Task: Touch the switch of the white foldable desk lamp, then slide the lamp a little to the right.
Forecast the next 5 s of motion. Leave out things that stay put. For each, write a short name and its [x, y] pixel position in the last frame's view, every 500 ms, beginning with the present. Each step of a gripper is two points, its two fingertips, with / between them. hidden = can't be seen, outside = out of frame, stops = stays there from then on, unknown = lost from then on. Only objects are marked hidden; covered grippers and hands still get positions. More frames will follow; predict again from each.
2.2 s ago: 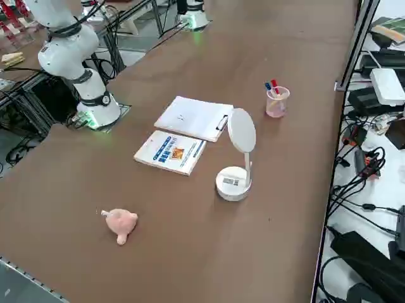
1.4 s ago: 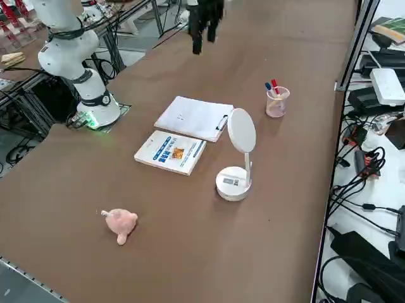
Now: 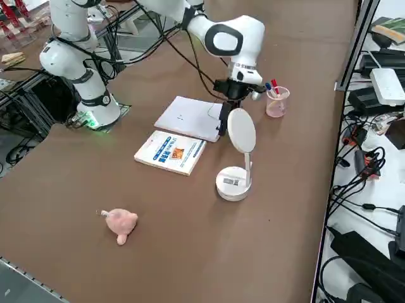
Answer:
gripper: [221, 135]/[229, 129] [222, 140]/[229, 135] [221, 153]/[228, 148] [223, 159]/[230, 153] [228, 167]/[234, 160] [232, 167]/[237, 160] [234, 171]/[240, 162] stops

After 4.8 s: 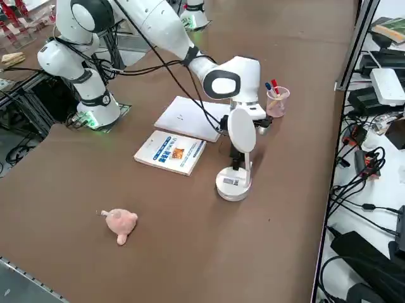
gripper: [236, 170]/[243, 161] [236, 170]/[243, 161] [238, 158]/[243, 150] [242, 129]/[245, 127] [242, 120]/[243, 118] [252, 110]/[241, 110] [248, 129]/[231, 125] [248, 139]/[226, 132] [250, 146]/[226, 140] [260, 151]/[234, 146] [271, 151]/[244, 148]

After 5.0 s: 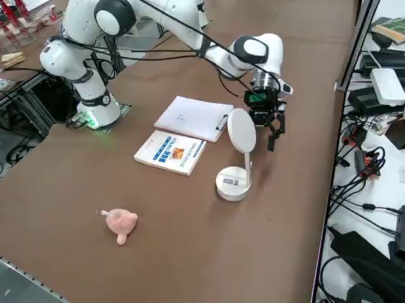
white foldable desk lamp: [238, 155] [238, 155] [238, 155] [237, 156] [234, 158] [226, 160] [205, 162] [184, 164] [175, 158] stops
gripper: [271, 151]/[244, 148] [269, 159]/[242, 156] [265, 166]/[238, 163] [255, 173]/[243, 171] [249, 175]/[245, 175] [240, 177]/[236, 176] [220, 178]/[217, 176] [197, 187]/[194, 184] [185, 180]/[183, 177] [184, 182]/[182, 178] [186, 186]/[184, 183]

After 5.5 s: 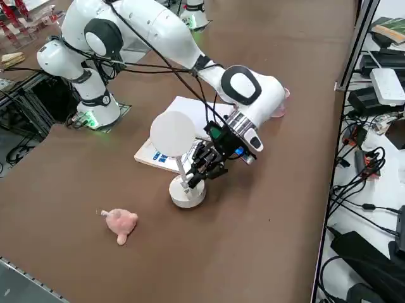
gripper: [189, 185]/[187, 182] [189, 187]/[187, 184] [192, 189]/[186, 181] [200, 189]/[187, 173] [226, 164]/[209, 151] [252, 97]/[231, 92] [234, 49]/[220, 44] [206, 27]/[202, 20] [187, 19]/[192, 10] [182, 21]/[194, 10] [190, 24]/[204, 12]

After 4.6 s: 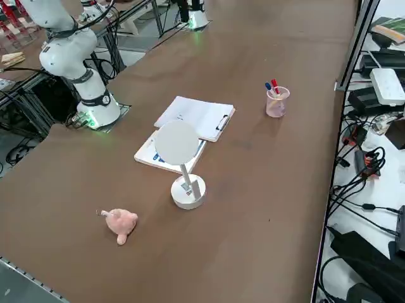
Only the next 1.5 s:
gripper: [184, 22]/[196, 10] [190, 22]/[204, 10] [185, 18]/[200, 6] [175, 33]/[192, 20]

